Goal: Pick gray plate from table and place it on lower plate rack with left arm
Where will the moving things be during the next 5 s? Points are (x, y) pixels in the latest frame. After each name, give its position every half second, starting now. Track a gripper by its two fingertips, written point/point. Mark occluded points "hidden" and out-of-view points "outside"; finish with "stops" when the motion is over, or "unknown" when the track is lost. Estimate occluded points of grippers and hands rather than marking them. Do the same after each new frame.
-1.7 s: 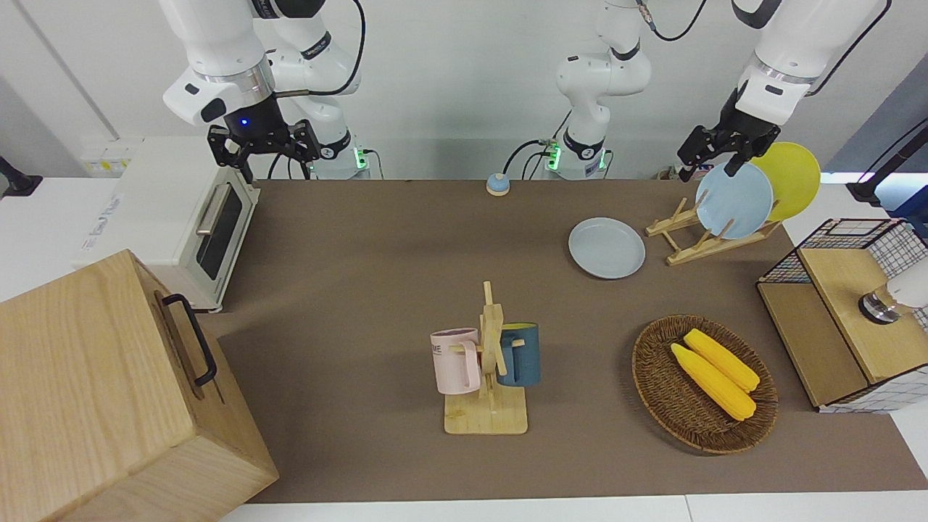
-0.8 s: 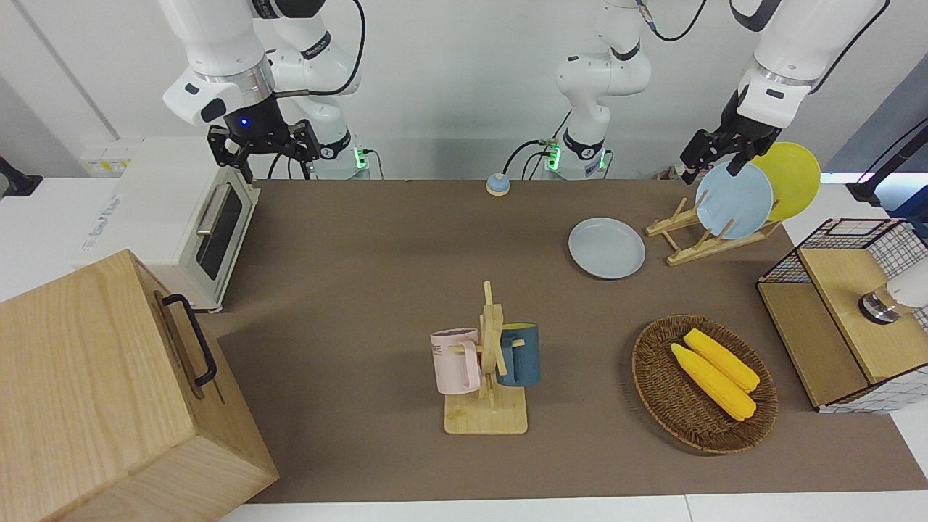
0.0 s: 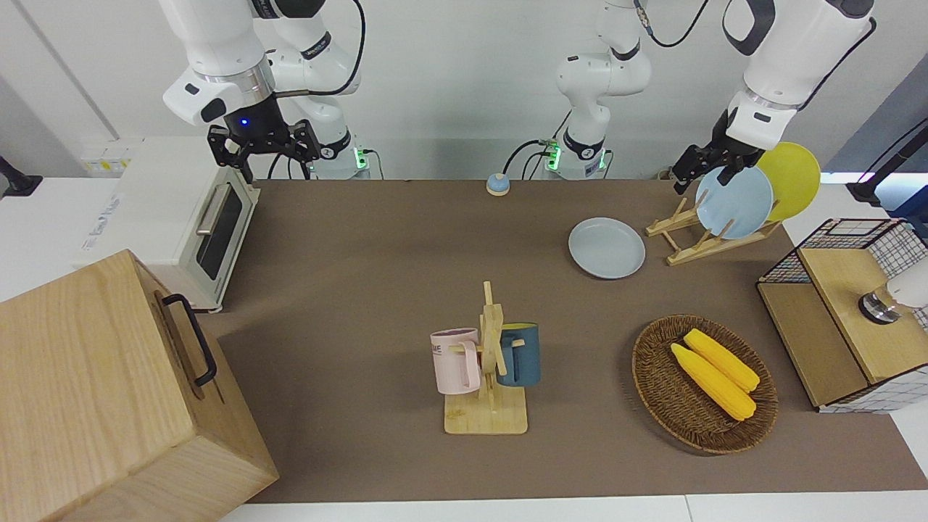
gray plate: (606, 248) (606, 248) (606, 248) (606, 248) (606, 248) (606, 248) (606, 248) (607, 250) (608, 252) (617, 252) (639, 239)
robot's left gripper: (681, 190)/(721, 182) (670, 218)/(707, 209) (662, 227)/(698, 218) (645, 228)/(679, 219) (632, 232)/(664, 224) (623, 235)/(654, 227) (618, 241)/(643, 234) (628, 239)/(631, 239) (629, 240)/(632, 239) (646, 241)/(648, 240) (670, 224)/(672, 223)

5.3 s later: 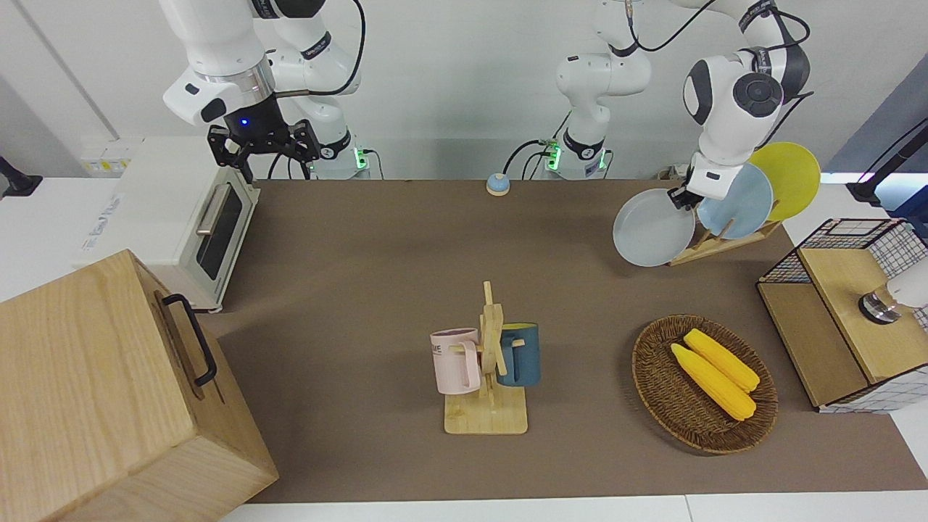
gray plate: (654, 228) (670, 218) (685, 209) (697, 205) (695, 211) (689, 218) stops
robot's left gripper: (686, 208)/(688, 207) (711, 188)/(714, 187) (726, 175)/(729, 173) (724, 181)/(726, 179) (719, 186)/(721, 184) (712, 191)/(714, 189) (694, 202)/(720, 183) (677, 210)/(711, 185) (680, 204)/(713, 182) (697, 194)/(731, 179) (703, 186)/(742, 177)

